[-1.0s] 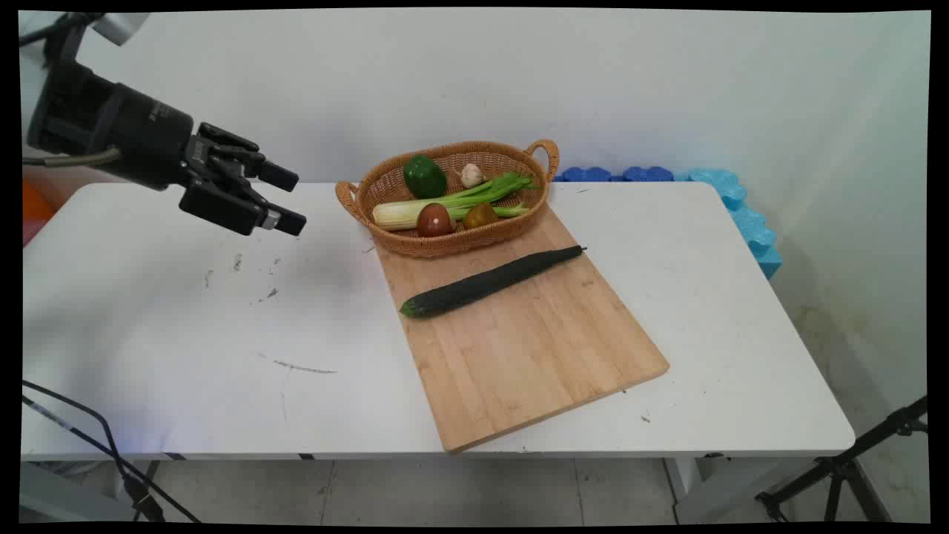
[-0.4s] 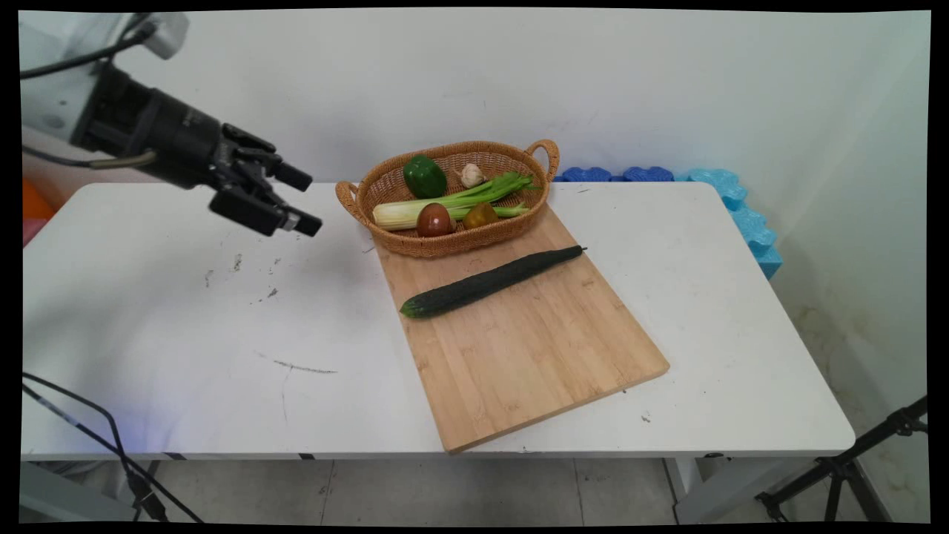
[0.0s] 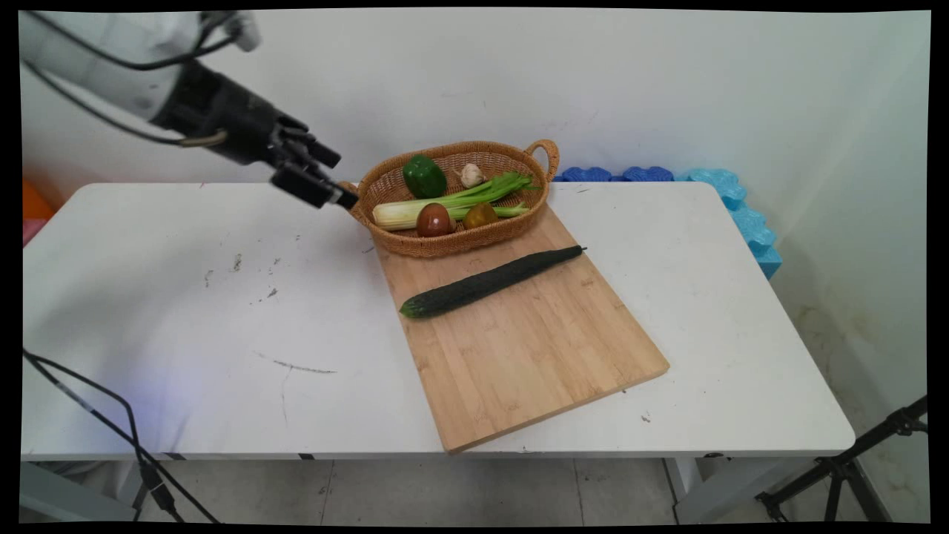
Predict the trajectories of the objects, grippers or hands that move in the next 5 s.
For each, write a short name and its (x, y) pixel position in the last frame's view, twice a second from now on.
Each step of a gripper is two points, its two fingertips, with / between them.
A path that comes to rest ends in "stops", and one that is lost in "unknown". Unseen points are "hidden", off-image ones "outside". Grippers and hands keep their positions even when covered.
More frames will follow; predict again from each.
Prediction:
yellow-orange tomato: (480, 218) (480, 218) (480, 218) (480, 218) (480, 218) (480, 217) (480, 215) (481, 208) (485, 184) (499, 183) (524, 224)
black two-finger gripper: (337, 160)/(354, 203) (382, 168)/(400, 184) (426, 174)/(446, 181) (449, 187)/(481, 196) (460, 203)/(503, 206) (464, 204)/(506, 207) (467, 204)/(506, 206) (471, 198)/(506, 201) (477, 174)/(511, 181) (499, 174)/(530, 184) (529, 214)/(561, 226)

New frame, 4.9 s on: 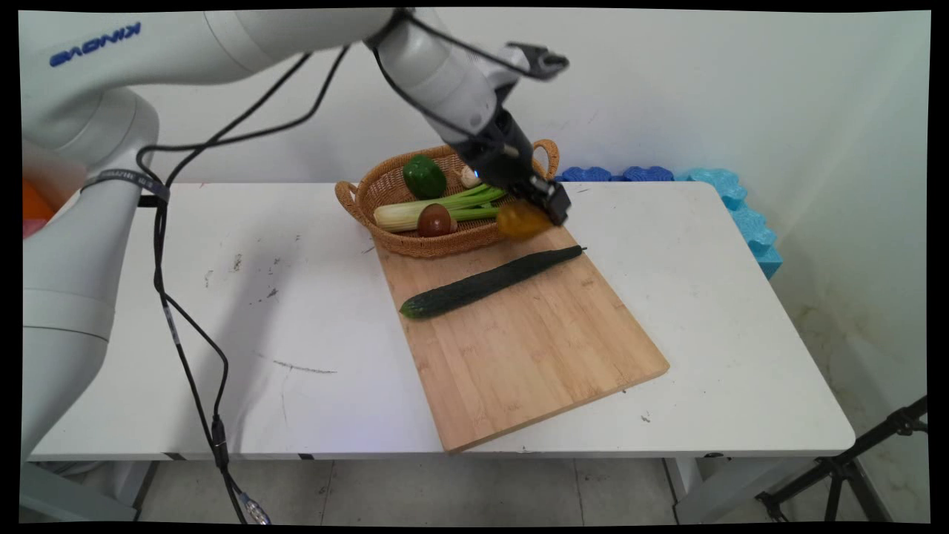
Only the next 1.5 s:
yellow-orange tomato: (523, 220) (527, 253) (530, 287) (532, 310)
black two-finger gripper: (528, 209)/(560, 221) (532, 244)/(563, 257) (537, 279)/(566, 293) (540, 303)/(568, 317)

